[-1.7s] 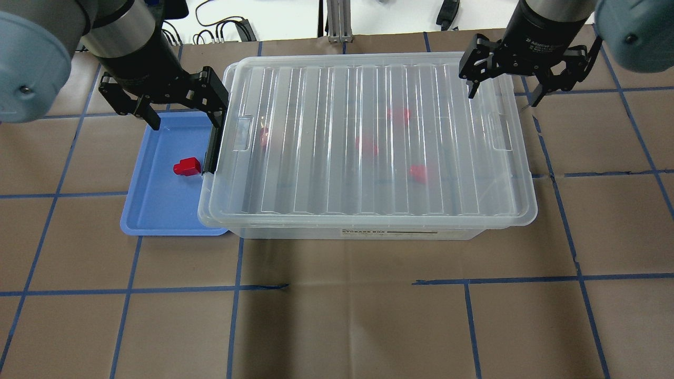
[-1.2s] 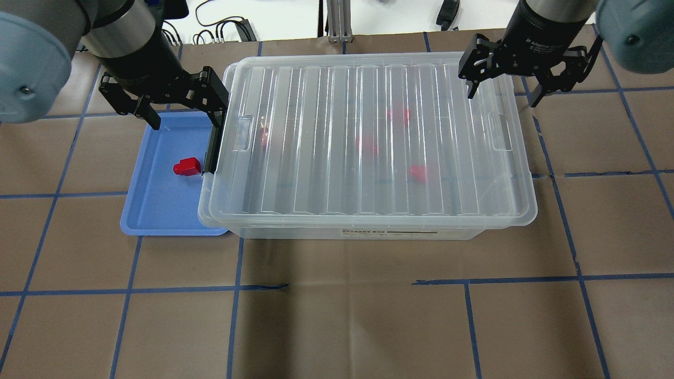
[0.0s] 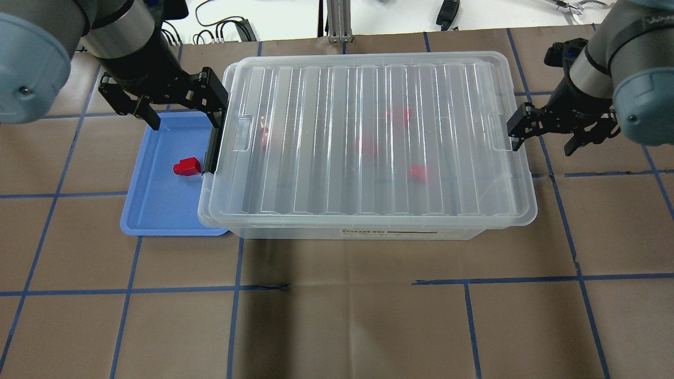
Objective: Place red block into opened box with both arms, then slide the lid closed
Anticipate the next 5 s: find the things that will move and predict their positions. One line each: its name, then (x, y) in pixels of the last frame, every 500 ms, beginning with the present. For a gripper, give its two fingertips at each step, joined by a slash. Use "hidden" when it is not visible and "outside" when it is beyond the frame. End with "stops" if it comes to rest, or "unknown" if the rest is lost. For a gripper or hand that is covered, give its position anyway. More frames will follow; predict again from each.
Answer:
clear plastic lid: (372, 139) (385, 138) (405, 138) (442, 139) (474, 140) (488, 139) stops
robot's left gripper: (161, 126)/(217, 123) (162, 126)/(217, 123) (162, 126)/(217, 123) (162, 126)/(217, 124) (162, 126)/(217, 124) (142, 109)/(188, 127) (120, 96)/(141, 131) (155, 117)/(157, 153) (167, 136)/(166, 170) (180, 145)/(179, 176) (188, 155)/(186, 182)
robot's right gripper: (516, 147)/(565, 152) (515, 154)/(561, 156) (548, 152)/(593, 148) (589, 155)/(636, 151) (619, 160)/(668, 156) (640, 151)/outside (632, 122)/outside (538, 94)/(599, 104) (477, 100)/(537, 109) stops

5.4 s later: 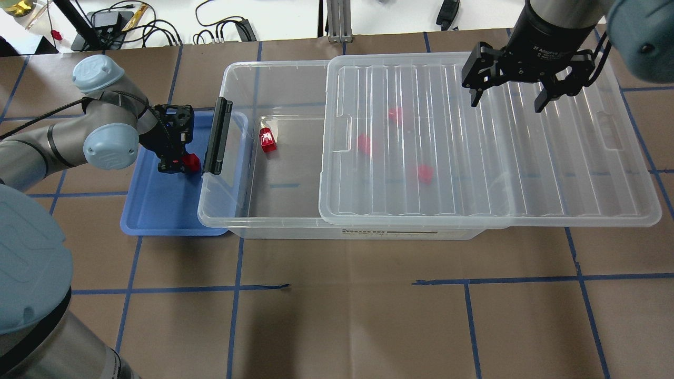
clear plastic lid: (488, 139) (488, 139) (488, 139) (488, 139) (488, 139) (488, 139) (488, 139) (488, 139) (488, 139) (488, 139) (468, 139)
red block: (187, 163) (177, 142) (194, 121) (244, 128) (271, 149) (285, 159) (292, 165) stops
robot's left gripper: (188, 158)/(187, 171) (179, 140)/(177, 152) (193, 119)/(193, 133) (242, 126)/(243, 140) (272, 148)/(272, 160) (284, 156)/(284, 168) (281, 143)/(282, 170) (261, 120)/(261, 152) (206, 106)/(220, 139) (166, 107)/(212, 122) (161, 108)/(215, 107)
robot's right gripper: (476, 103)/(534, 108) (476, 103)/(534, 109) (477, 104)/(535, 110) (480, 105)/(538, 111) (481, 104)/(539, 111) (481, 104)/(540, 110) (494, 102)/(552, 105) (598, 101)/(655, 101) (668, 134)/outside (652, 153)/outside (636, 152)/outside

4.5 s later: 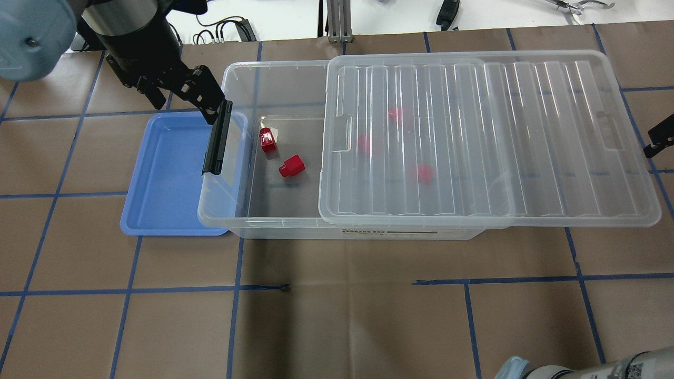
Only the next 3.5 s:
clear plastic lid: (488, 139) (466, 139) (445, 139) (421, 139) (394, 139) (376, 139) stops
robot's right gripper: (650, 153)/outside (634, 152)/outside (609, 152)/(656, 158) (572, 151)/(617, 156) (546, 152)/(590, 159) (530, 151)/(573, 158) (545, 126)/(592, 133) (510, 100)/(567, 108)

